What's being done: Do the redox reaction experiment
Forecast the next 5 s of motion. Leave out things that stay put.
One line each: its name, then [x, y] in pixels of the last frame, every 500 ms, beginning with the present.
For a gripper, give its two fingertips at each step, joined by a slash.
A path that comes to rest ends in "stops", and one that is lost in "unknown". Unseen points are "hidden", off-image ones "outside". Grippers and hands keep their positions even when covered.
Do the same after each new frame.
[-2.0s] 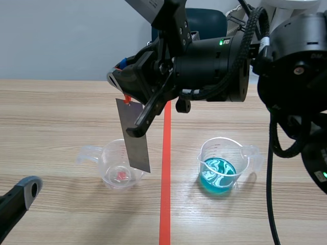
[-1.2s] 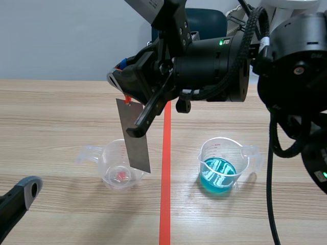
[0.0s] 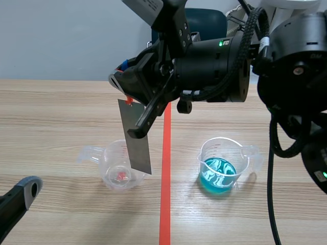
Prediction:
metal strip with red ribbon: [135, 133] [136, 134] [136, 134] [131, 103] [125, 72] [124, 73] [122, 74] [113, 71] [96, 92] [101, 104] [104, 116]
clear colourless measuring cup: [120, 164] [121, 165] [121, 165] [116, 163] [112, 162] stops
robot's right gripper: [117, 78]/[117, 77] [119, 79]/[119, 79] [119, 79]/[119, 79] [113, 65]/[114, 64] outside outside outside outside [83, 21]/[84, 20] [89, 40]/[90, 39] [97, 54]/[97, 53]

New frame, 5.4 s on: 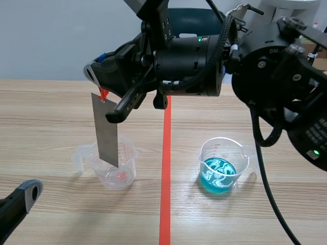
metal strip with red ribbon: [106, 126] [107, 138] [107, 150] [108, 155] [106, 153] [114, 149] stops
robot's right gripper: [93, 69]/[94, 68] [96, 83]/[96, 82] [90, 110]/[91, 110] [89, 116]/[89, 116] [88, 119]/[91, 116] [75, 141]/[109, 107] [77, 142]/[109, 107] stops

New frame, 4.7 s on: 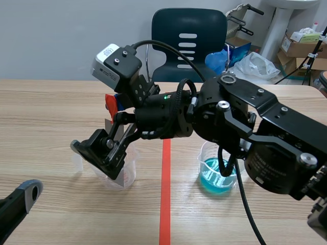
metal strip with red ribbon: [115, 149] [115, 149] [115, 149] [115, 149] [114, 149] [118, 148] [121, 147] stops
robot's left gripper: outside/[32, 181] outside/[32, 181] outside/[32, 181] outside/[32, 181] outside/[33, 181] outside/[33, 182] outside/[23, 180] outside/[18, 118] outside/[29, 97] outside/[29, 89] outside/[29, 89]
robot's right gripper: [78, 143]/[110, 107] [78, 143]/[110, 107] [78, 143]/[110, 107] [78, 143]/[110, 107] [79, 138]/[111, 102] [92, 89]/[126, 43] [150, 29]/outside [245, 15]/outside [279, 46]/outside [245, 57]/[297, 35] [198, 76]/[242, 47]

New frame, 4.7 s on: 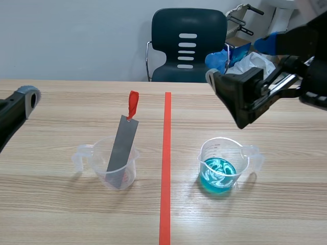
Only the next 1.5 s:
robot's left gripper: outside/[29, 87] outside/[29, 89] outside/[29, 89] outside/[30, 97]
robot's right gripper: [214, 73]/[260, 46] [192, 81]/[234, 51] [191, 81]/[234, 51] [193, 95]/[235, 64]

